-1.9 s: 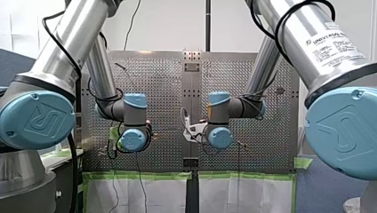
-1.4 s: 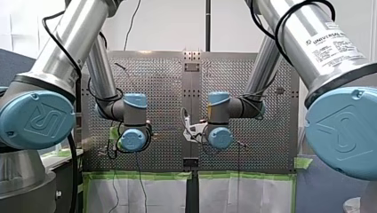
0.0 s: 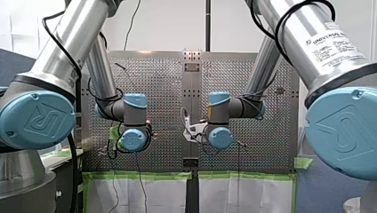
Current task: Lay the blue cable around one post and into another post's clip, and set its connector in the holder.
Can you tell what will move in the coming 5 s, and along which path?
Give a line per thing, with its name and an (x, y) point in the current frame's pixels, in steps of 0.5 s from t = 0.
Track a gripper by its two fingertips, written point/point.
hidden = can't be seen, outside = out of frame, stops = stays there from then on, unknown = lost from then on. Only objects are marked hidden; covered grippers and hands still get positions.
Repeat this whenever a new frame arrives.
blue cable: (138, 165) (138, 165) (138, 165) (137, 165) (134, 167) (129, 171) (127, 170) (131, 161) (134, 151) (132, 143) (130, 135)
left gripper: (148, 122)/(153, 134) (148, 122)/(153, 134) (148, 122)/(153, 134) (147, 122)/(152, 134) (143, 129)/(147, 140) (137, 138)/(141, 149) (137, 138)/(141, 148) (139, 128)/(143, 137) (140, 116)/(144, 123) (139, 97)/(143, 105) (139, 79)/(142, 86)
right gripper: (204, 121)/(206, 128) (204, 121)/(206, 128) (204, 121)/(206, 128) (204, 121)/(206, 128) (200, 124)/(202, 131) (195, 129)/(197, 135) (195, 126)/(196, 132) (195, 105)/(197, 111) (196, 88)/(197, 94) (194, 83)/(195, 89) (192, 79)/(193, 85)

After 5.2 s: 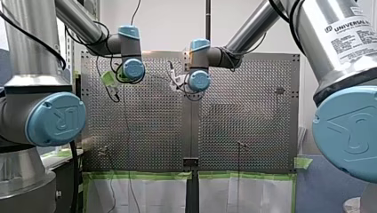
blue cable: (129, 132) (120, 122) (118, 119) (116, 115) (112, 111) (107, 108) (104, 109) (103, 110) (104, 111) (105, 112) (107, 113)
left gripper: (138, 71)/(141, 78) (131, 57)/(134, 64) (127, 52)/(130, 58) (122, 47)/(124, 54) (114, 45)/(116, 51) (107, 46)/(110, 52) (105, 53)/(107, 59) (104, 60)/(107, 65) (105, 63)/(107, 68) (106, 64)/(109, 70) (108, 66)/(110, 71)
right gripper: (191, 77)/(192, 83) (184, 68)/(186, 74) (179, 60)/(180, 66) (174, 52)/(176, 58) (170, 47)/(171, 53) (166, 48)/(167, 54) (166, 50)/(168, 55) (170, 53)/(171, 59) (172, 58)/(173, 64) (173, 62)/(174, 68) (174, 65)/(175, 71)

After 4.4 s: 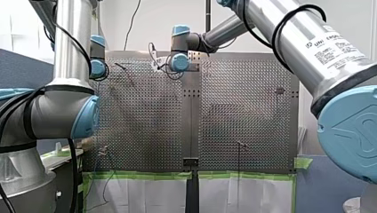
blue cable: (105, 112) (106, 113) (109, 112) (112, 111) (117, 110) (125, 110) (132, 109) (139, 109) (144, 111) (149, 111) (152, 109)
right gripper: (173, 61)/(174, 67) (174, 65)/(175, 70) (177, 71)/(178, 77) (184, 82)/(185, 88) (192, 95)/(193, 100) (204, 112)/(205, 117) (215, 129)/(216, 134) (229, 142)/(230, 147) (246, 150)/(247, 155) (262, 155)/(263, 160) (275, 153)/(276, 158)

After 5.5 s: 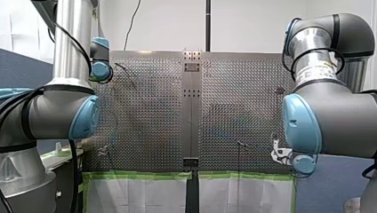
blue cable: (156, 107) (154, 110) (153, 114) (153, 117) stops
left gripper: (110, 66)/(112, 72) (110, 66)/(112, 72) (110, 66)/(112, 72) (110, 66)/(112, 72) (110, 66)/(110, 71) (109, 66)/(108, 71) (109, 64)/(107, 68) (109, 58)/(107, 62) (110, 53)/(107, 57) (111, 52)/(109, 55) (113, 52)/(110, 54)
right gripper: (289, 151)/(290, 156) (286, 151)/(287, 156) (284, 151)/(285, 157) (282, 152)/(283, 157) (281, 152)/(281, 157) (280, 151)/(280, 157) (279, 151)/(280, 156) stops

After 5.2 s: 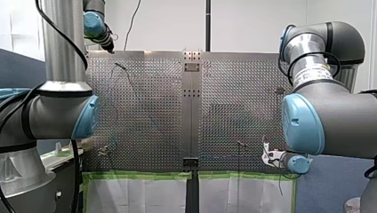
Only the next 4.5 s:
left gripper: (114, 51)/(111, 54) (114, 52)/(111, 54) (114, 52)/(111, 54) (114, 52)/(111, 54) (114, 52)/(111, 55) (114, 52)/(111, 55) (116, 51)/(113, 54) (124, 44)/(123, 49) (138, 45)/(139, 56) (147, 66)/(146, 76)

